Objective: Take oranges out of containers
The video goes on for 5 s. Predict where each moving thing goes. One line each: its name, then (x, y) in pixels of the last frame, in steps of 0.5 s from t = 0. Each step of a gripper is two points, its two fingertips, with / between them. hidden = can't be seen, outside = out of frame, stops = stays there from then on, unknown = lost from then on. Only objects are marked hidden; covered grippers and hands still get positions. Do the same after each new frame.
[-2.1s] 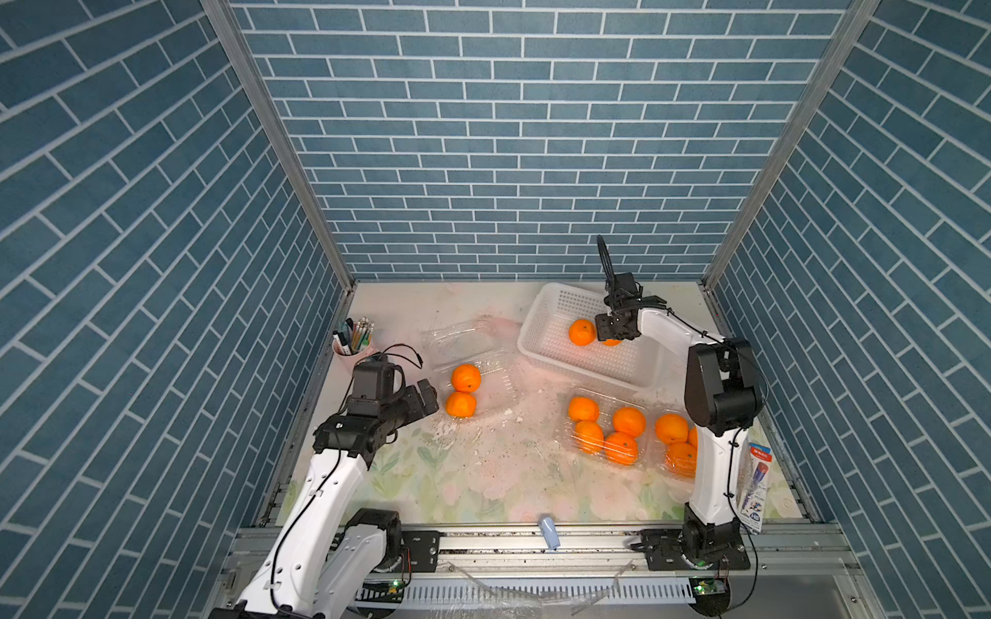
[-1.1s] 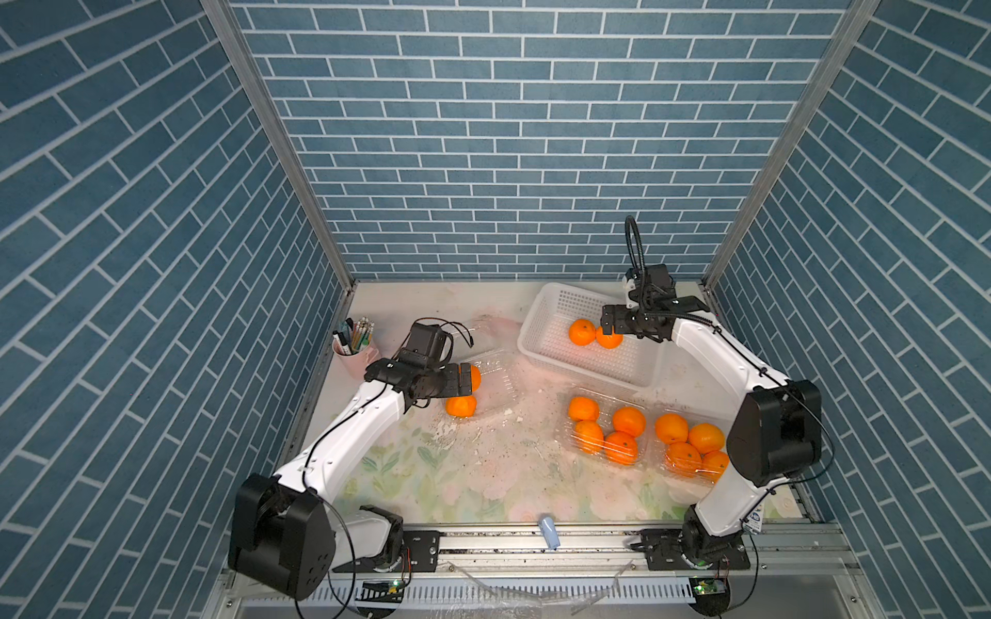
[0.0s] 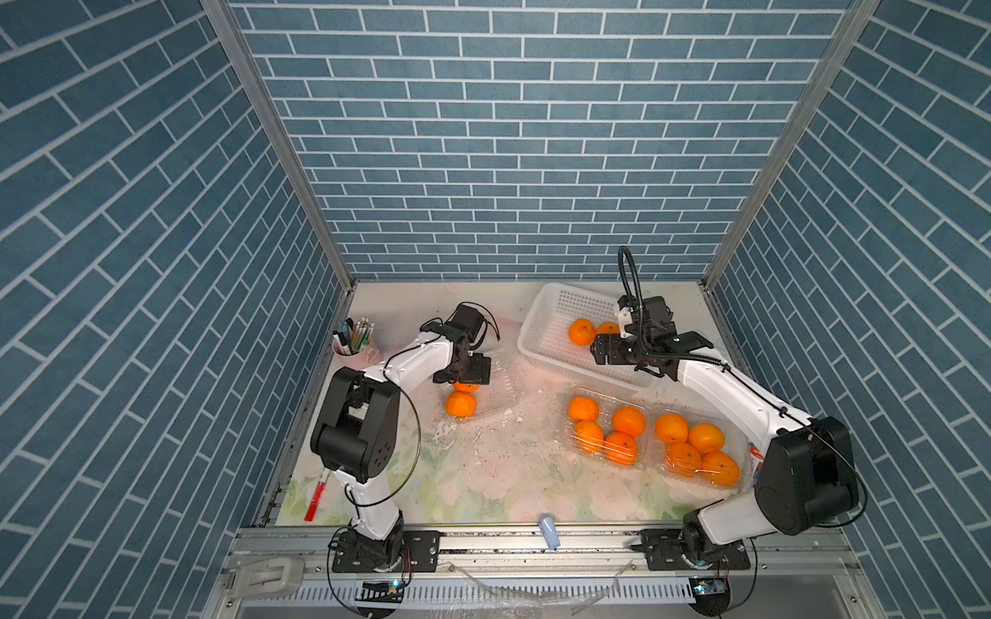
orange: (466, 378) (469, 379) hidden hidden hidden hidden hidden hidden (551, 319) stops
robot's left gripper: (451, 378)/(484, 379) (459, 377)/(485, 380) (477, 342)/(503, 348) (513, 312)/(539, 319) (542, 315)/(565, 322) (552, 314)/(575, 318) (545, 320)/(570, 321) (538, 321)/(570, 319) (540, 297)/(575, 299) (506, 318)/(544, 323) (438, 369)/(481, 368)
robot's right gripper: (591, 348)/(623, 348) (593, 345)/(625, 345) (596, 341)/(629, 341) (604, 347)/(639, 347) (605, 361)/(639, 362) (603, 367)/(636, 369) (601, 373)/(633, 375) (603, 377)/(637, 379) (603, 366)/(637, 368) (584, 362)/(617, 361) (533, 383)/(564, 380)

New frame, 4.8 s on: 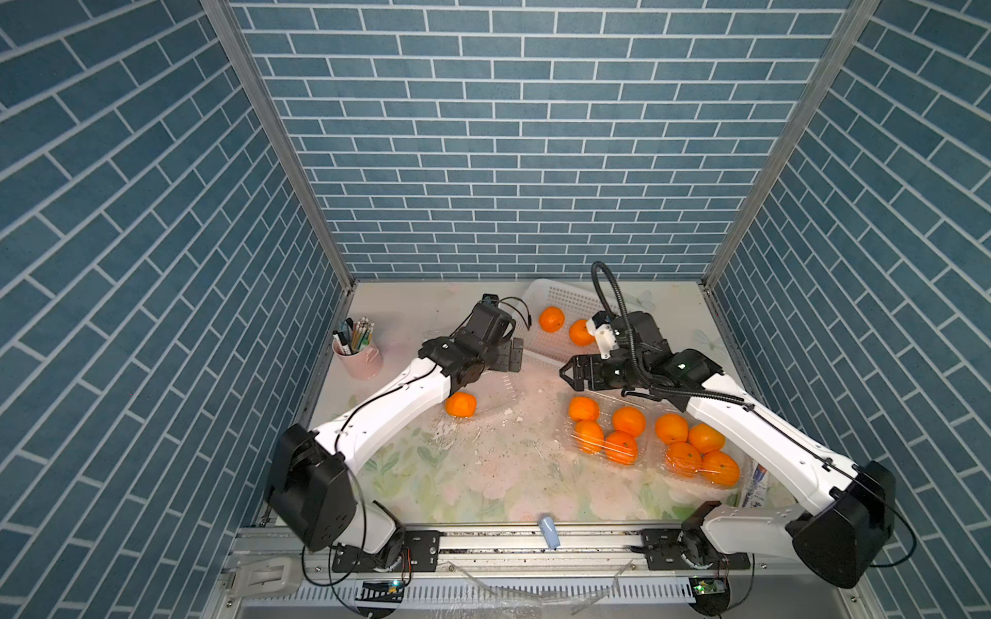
orange: (460, 404) (460, 404) (460, 404) (460, 404) (460, 404) (460, 404) (461, 403) (471, 374) (519, 335) hidden hidden
robot's left gripper: (476, 344)/(516, 349) (410, 389)/(455, 382) (358, 417)/(408, 402) (346, 427)/(396, 411) (353, 425)/(403, 412) (357, 424)/(406, 413) (361, 423)/(410, 412) (373, 419)/(421, 410) (400, 406)/(445, 399) (421, 393)/(464, 385) (429, 386)/(472, 379)
robot's right gripper: (561, 373)/(592, 372) (501, 383)/(533, 378) (460, 386)/(492, 382) (447, 397)/(479, 392) (448, 403)/(479, 398) (446, 403)/(475, 399) (448, 403)/(470, 400) (451, 376)/(472, 368) (517, 328)/(534, 310) (553, 322)/(563, 302) (555, 333)/(561, 313)

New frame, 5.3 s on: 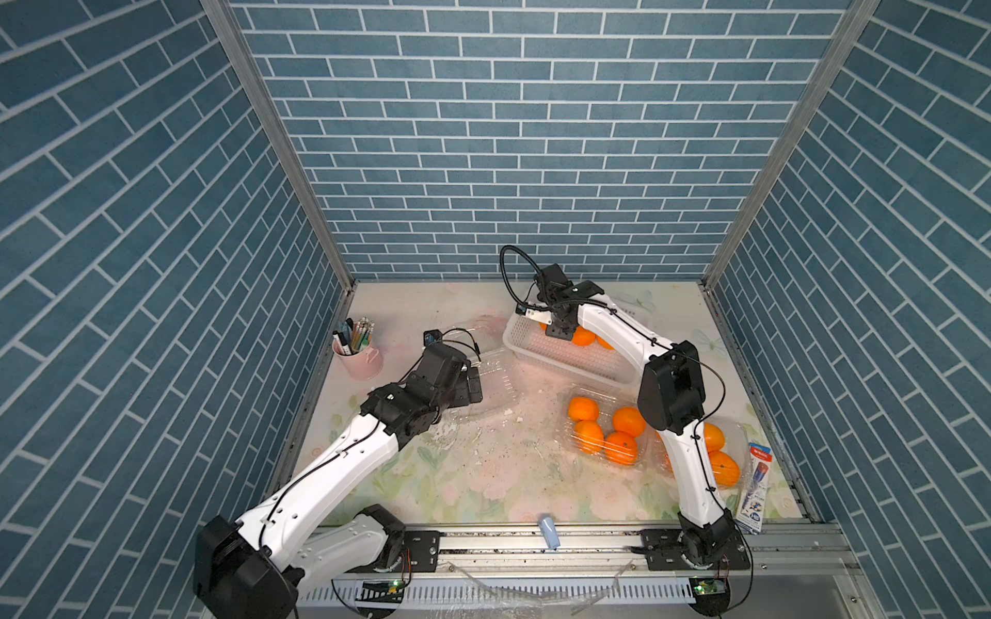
orange: (584, 410) (584, 410) (584, 410) (584, 410) (584, 410) (584, 410) (584, 410) (584, 410) (582, 409) (572, 402) (562, 396)
orange: (629, 421) (629, 421) (629, 421) (629, 421) (629, 421) (629, 421) (629, 421) (629, 421) hidden hidden (604, 416)
orange: (588, 436) (588, 436) (588, 436) (588, 436) (588, 436) (588, 436) (588, 436) (588, 436) (586, 435) (575, 429) (564, 422)
orange: (621, 449) (621, 449) (621, 449) (621, 449) (621, 449) (621, 449) (621, 449) (621, 449) (618, 448) (604, 443) (590, 438)
clear plastic clamshell container: (605, 429) (605, 429) (605, 429) (605, 429) (605, 429) (605, 429) (605, 429) (605, 429) (603, 428) (591, 423) (579, 418)
robot's left gripper: (433, 384)/(476, 378) (439, 385)/(480, 380) (440, 384)/(481, 379) (440, 387)/(481, 380) (442, 400)/(482, 394) (489, 420)/(526, 428) (514, 421)/(549, 431) (539, 405)/(574, 416) (547, 402)/(578, 413) (504, 398)/(536, 404) (475, 411)/(508, 414)
robot's right gripper: (559, 332)/(562, 312) (561, 333)/(564, 314) (561, 333)/(567, 302) (561, 323)/(574, 292) (572, 313)/(606, 295) (593, 378)/(631, 379) (616, 429)/(651, 442) (620, 435)/(654, 452) (608, 426)/(641, 438) (584, 424)/(615, 434) (568, 412)/(604, 403)

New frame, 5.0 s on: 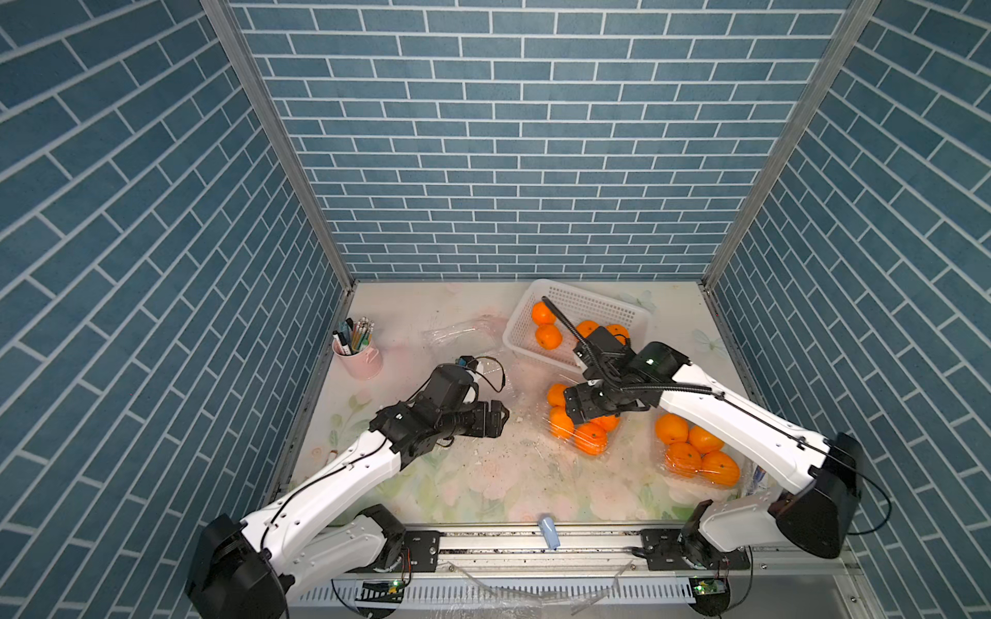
orange: (590, 438) (590, 438) (590, 438) (591, 436) (593, 434) (592, 433) (593, 432) (598, 426) stops
robot's left gripper: (475, 411)/(508, 414) (459, 436)/(493, 435) (452, 451)/(486, 447) (458, 449)/(492, 444) (462, 447)/(495, 442) (462, 449)/(495, 444) (464, 447)/(497, 442) (466, 447)/(499, 442) (496, 443)/(525, 440) (520, 434)/(544, 426) (545, 415)/(563, 408)
robot's right gripper: (568, 412)/(604, 403) (548, 435)/(575, 407) (551, 432)/(573, 403) (551, 428)/(571, 398) (553, 426)/(572, 396) (551, 425)/(569, 395) (554, 424)/(571, 393) (564, 422)/(576, 396) (564, 410)/(567, 405) stops

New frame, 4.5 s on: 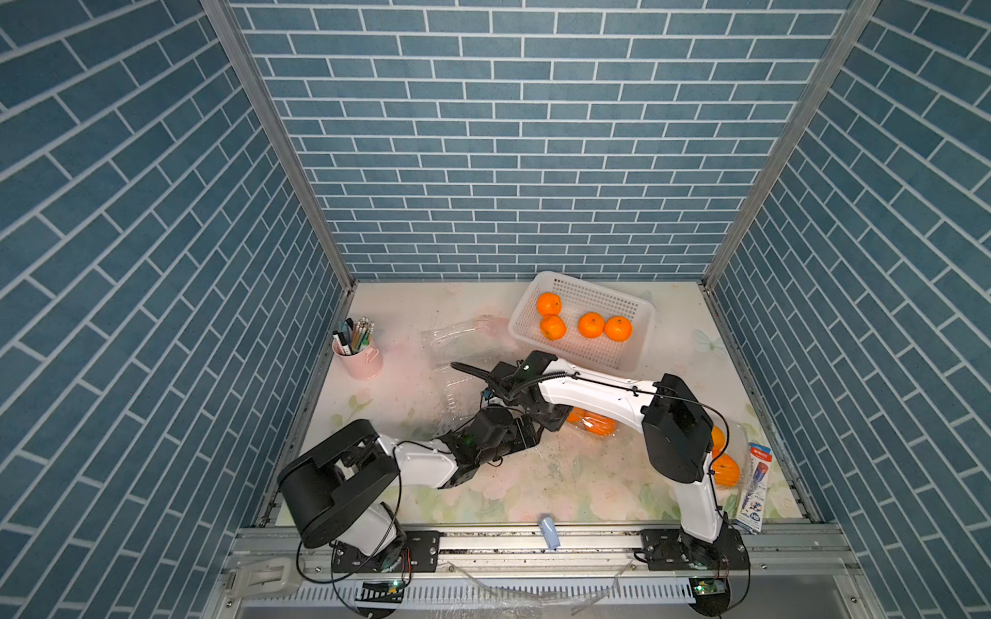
orange: (601, 421) (596, 422) (591, 422) (591, 420) (593, 418) (594, 421) (593, 425) (592, 428) (591, 431) stops
robot's left gripper: (521, 433)/(545, 425) (545, 415)/(564, 408) (541, 410)/(554, 404) (543, 406)/(554, 401) (535, 418)/(545, 414) (521, 426)/(536, 421) (522, 422)/(546, 413) (535, 416)/(558, 404) (544, 418)/(557, 412) (542, 418)/(548, 416) (515, 422)/(530, 418)
robot's right gripper: (565, 408)/(566, 407) (562, 407)/(563, 407) (559, 404)/(560, 404) (566, 394)/(567, 393) (573, 389)/(574, 389) (575, 385)/(575, 384) (570, 392)/(571, 392) (568, 398)/(569, 398) (568, 396)/(568, 395) (580, 385)/(580, 384) (598, 383)/(613, 370)

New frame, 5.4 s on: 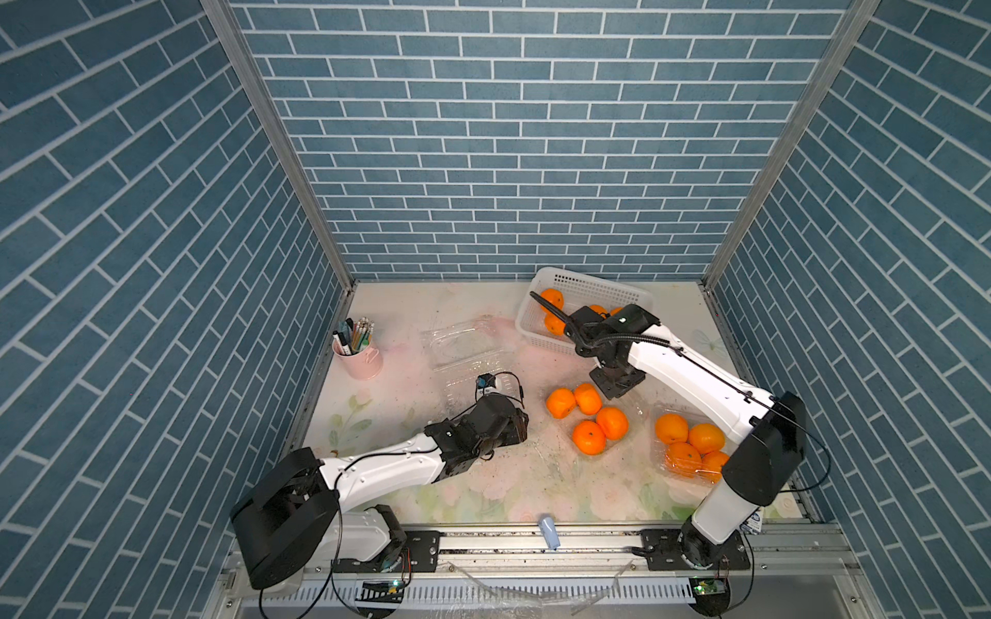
orange: (588, 398) (559, 414) (548, 421) (548, 421) (548, 421) (548, 423) (548, 424) (549, 424) (551, 397) (577, 337) (593, 305)
orange: (612, 422) (574, 445) (559, 454) stops
orange: (561, 402) (533, 410) (522, 413) stops
orange: (588, 438) (546, 452) (530, 458) stops
clear plastic clamshell container: (601, 410) (582, 423) stops
robot's left gripper: (506, 422)/(527, 418) (499, 414)/(526, 414) (481, 413)/(514, 413) (461, 414)/(501, 416) (441, 418)/(482, 421) (430, 422)/(472, 425) (426, 426)/(468, 429) (429, 427)/(471, 430) (430, 427)/(472, 430) (435, 423)/(477, 427) (438, 420)/(481, 424)
robot's right gripper: (620, 387)/(629, 381) (626, 399)/(629, 398) (629, 423)/(655, 418) (608, 403)/(641, 404) (550, 411)/(580, 413) (536, 417)/(563, 418) (534, 420)/(559, 421) (539, 421)/(557, 420) (544, 414)/(562, 412) (576, 326)/(595, 326) (580, 300)/(596, 300)

